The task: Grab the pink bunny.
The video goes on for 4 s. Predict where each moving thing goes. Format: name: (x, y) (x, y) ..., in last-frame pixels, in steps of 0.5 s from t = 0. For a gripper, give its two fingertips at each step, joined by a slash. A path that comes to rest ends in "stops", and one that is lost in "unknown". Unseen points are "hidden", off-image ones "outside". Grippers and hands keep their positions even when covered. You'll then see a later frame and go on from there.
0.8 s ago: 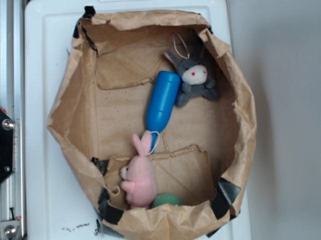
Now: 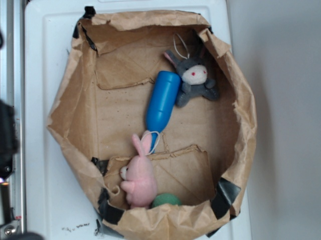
pink plush bunny: (139, 177) (139, 177) (139, 177) (139, 177) (140, 180) (140, 185) (141, 186) (142, 183) (143, 180)
black robot gripper: outside outside outside (118, 167)/(168, 167) (119, 172)/(166, 172) (121, 177)/(162, 177) (123, 179)/(160, 179) (125, 178)/(159, 178) (127, 176)/(158, 176)

